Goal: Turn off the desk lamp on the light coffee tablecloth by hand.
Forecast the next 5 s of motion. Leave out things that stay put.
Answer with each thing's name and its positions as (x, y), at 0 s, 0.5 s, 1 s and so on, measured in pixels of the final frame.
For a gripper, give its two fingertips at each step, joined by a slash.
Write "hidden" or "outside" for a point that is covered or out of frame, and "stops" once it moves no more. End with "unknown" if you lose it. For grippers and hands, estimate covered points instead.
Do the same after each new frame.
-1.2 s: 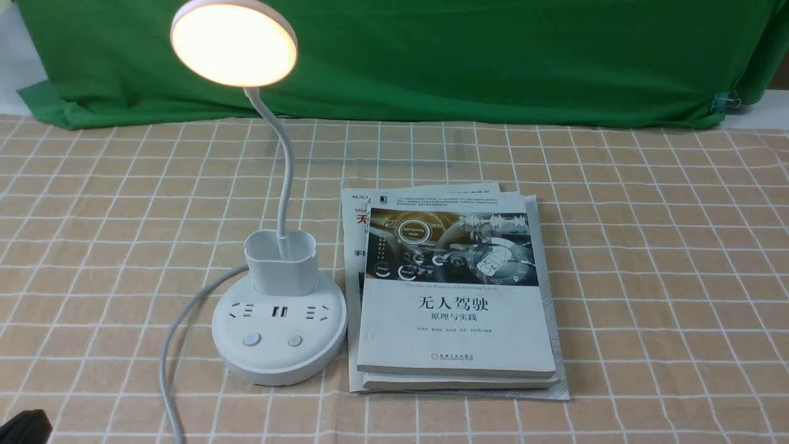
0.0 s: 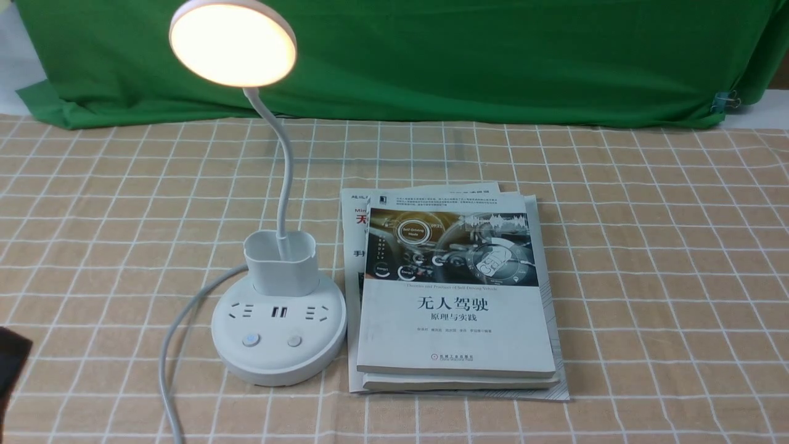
robot's left gripper: (6, 341)/(6, 341) (118, 373)/(119, 373) (288, 345)/(288, 345) (305, 350)/(305, 350) (303, 344)/(303, 344) (314, 347)/(314, 348) (310, 318)/(310, 318) (302, 344)/(302, 344) (301, 326)/(301, 326) (299, 344)/(300, 344) (244, 284)/(245, 284)

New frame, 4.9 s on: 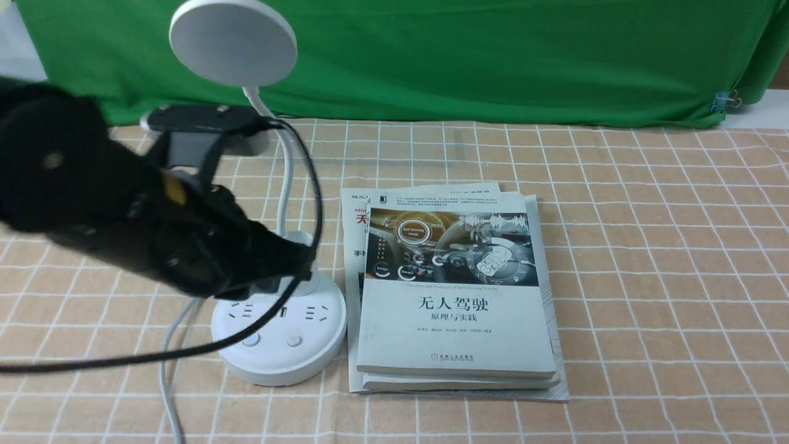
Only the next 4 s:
robot's left gripper: (269, 281)/(269, 281) (152, 378)/(153, 378) (144, 437)/(144, 438) (41, 417)/(42, 417) (15, 425)/(16, 425) (8, 425)/(9, 425) stops

